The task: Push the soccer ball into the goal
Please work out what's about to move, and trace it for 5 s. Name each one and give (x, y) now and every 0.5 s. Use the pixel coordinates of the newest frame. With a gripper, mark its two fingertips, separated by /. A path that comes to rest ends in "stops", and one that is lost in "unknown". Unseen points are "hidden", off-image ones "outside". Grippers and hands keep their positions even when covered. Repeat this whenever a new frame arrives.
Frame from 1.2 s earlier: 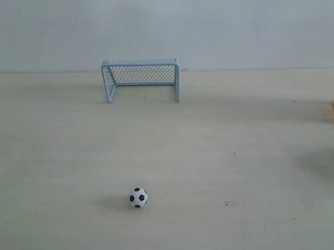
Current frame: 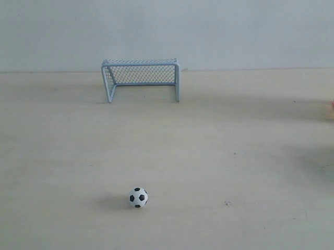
black and white soccer ball: (138, 197) (138, 197) (138, 197) (138, 197) hidden hidden hidden hidden hidden (112, 125) (82, 161)
black robot gripper: outside outside (277, 28)/(278, 26) (199, 170)/(199, 168) (150, 244)/(150, 243) (142, 249)/(142, 249) (140, 249)/(140, 249) (143, 209)/(143, 209) (170, 180)/(171, 178) (223, 197)/(226, 194) (260, 147)/(264, 143)

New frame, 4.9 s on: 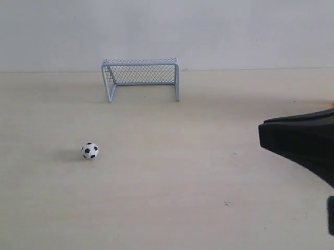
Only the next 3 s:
black and white soccer ball: (90, 151) (49, 202) hidden hidden hidden hidden hidden
black robot gripper: (260, 136)/(265, 132) (258, 189)/(262, 184) outside outside outside outside outside

